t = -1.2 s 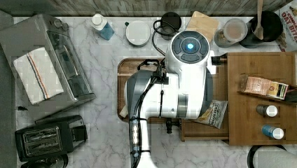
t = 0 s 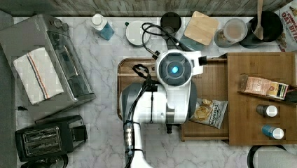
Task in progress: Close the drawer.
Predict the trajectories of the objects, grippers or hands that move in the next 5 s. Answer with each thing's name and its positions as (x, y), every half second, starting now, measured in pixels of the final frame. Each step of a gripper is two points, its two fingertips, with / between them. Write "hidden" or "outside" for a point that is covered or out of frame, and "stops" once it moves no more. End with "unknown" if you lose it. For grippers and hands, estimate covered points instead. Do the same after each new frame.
wooden drawer with black handle: (205, 99) (205, 99) (205, 99) (205, 99) (205, 99) (207, 99) (214, 99) (230, 99) (245, 99) (250, 99) (251, 99)
gray bag of chips: (206, 111) (206, 111) (206, 111) (206, 111) (206, 111) (207, 111) (214, 111) (225, 110) hidden hidden hidden
robot gripper: (177, 86)/(177, 90) (159, 91)/(160, 95) (153, 92)/(155, 95) (157, 90)/(158, 93) (162, 89)/(163, 92) (168, 88)/(170, 91) (176, 88)/(178, 91) (192, 88)/(193, 91) (208, 89)/(209, 92) (213, 92)/(214, 95) (214, 92)/(215, 95)

